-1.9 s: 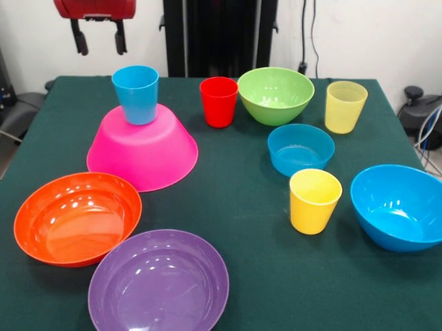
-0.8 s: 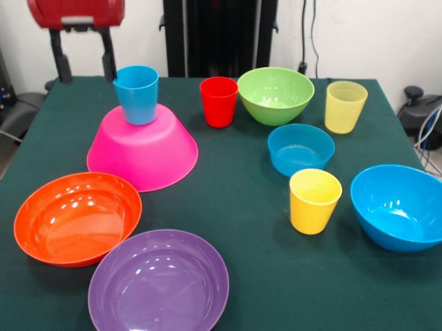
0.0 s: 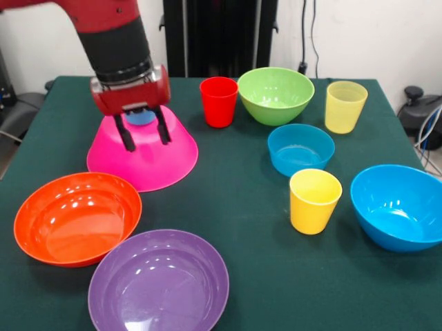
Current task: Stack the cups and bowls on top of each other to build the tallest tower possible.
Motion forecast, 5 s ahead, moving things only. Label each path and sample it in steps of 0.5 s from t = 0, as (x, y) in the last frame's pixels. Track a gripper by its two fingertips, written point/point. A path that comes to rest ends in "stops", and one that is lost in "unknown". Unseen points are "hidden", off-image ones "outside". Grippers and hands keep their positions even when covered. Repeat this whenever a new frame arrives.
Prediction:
gripper: (170, 146)/(145, 152) (168, 146)/(144, 153) (165, 149)/(140, 156) (143, 140)/(117, 147) (107, 127)/(78, 132) (130, 139)/(100, 144) (138, 145)/(108, 150) (123, 147)/(94, 150) (121, 155)/(92, 157) (130, 157)/(101, 160) (124, 159)/(94, 161)

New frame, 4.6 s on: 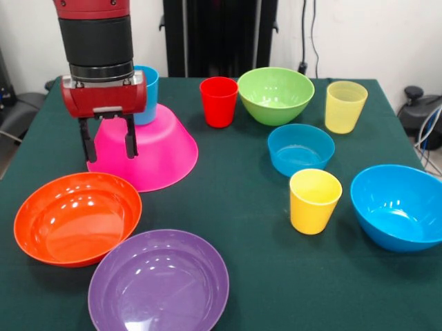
gripper: (130, 157)/(101, 160) (125, 159)/(95, 161) (111, 163)/(81, 164) (122, 179)/(91, 181) (144, 182)/(114, 185) (147, 190)/(117, 192) (138, 204)/(108, 206) (132, 207)/(103, 208) (136, 206)/(107, 208) (153, 205)/(124, 207) (156, 209)/(128, 211)

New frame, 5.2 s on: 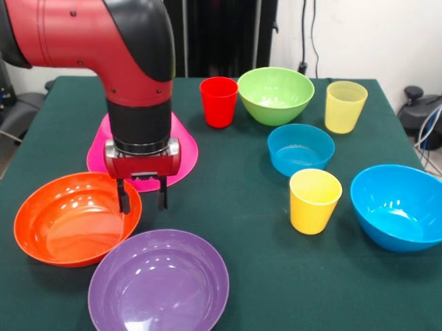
orange shallow bowl: (78, 219) (90, 208) (92, 210) (84, 214) (58, 222) (45, 212) (35, 183) (29, 163) (28, 154) (37, 145) (49, 128)
gripper: (160, 210)/(133, 212) (163, 211)/(138, 213) (159, 214)/(134, 215) (143, 213)/(128, 214) (111, 216)/(110, 216) (107, 213)/(105, 213) (95, 178)/(95, 178) (88, 156)/(88, 156) (89, 149)/(89, 149) (98, 140)/(98, 140) (112, 124)/(112, 124)

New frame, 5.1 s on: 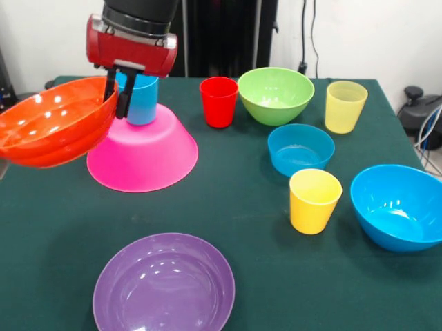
orange shallow bowl: (52, 122) (60, 101) (69, 87) (81, 66) (99, 44) (121, 33) (130, 20) (128, 10) (123, 1) (115, 15) (107, 21)
gripper: (115, 118)/(115, 118) (123, 99)/(123, 99) (133, 86)/(133, 86) (142, 69)/(142, 69) (160, 42)/(160, 42) (180, 34)/(180, 34) (188, 28)/(188, 28) (186, 17)/(186, 17) (178, 13)/(178, 13) (170, 31)/(170, 31) (158, 34)/(158, 34)

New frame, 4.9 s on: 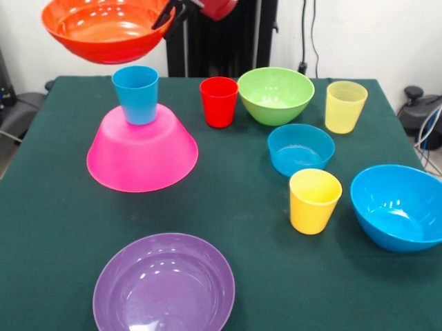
orange shallow bowl: (108, 24) (104, 13) (113, 15) (122, 33) (128, 56) (137, 62) (144, 48) (139, 32) (132, 27) (129, 27) (125, 41)
gripper: (161, 36)/(161, 36) (160, 26)/(160, 26) (169, 26)/(169, 26) (177, 39)/(177, 39) (178, 65)/(178, 65) (186, 72)/(186, 72) (194, 57)/(194, 57) (188, 42)/(188, 42) (181, 39)/(181, 39) (179, 39)/(179, 39) (173, 51)/(173, 51)

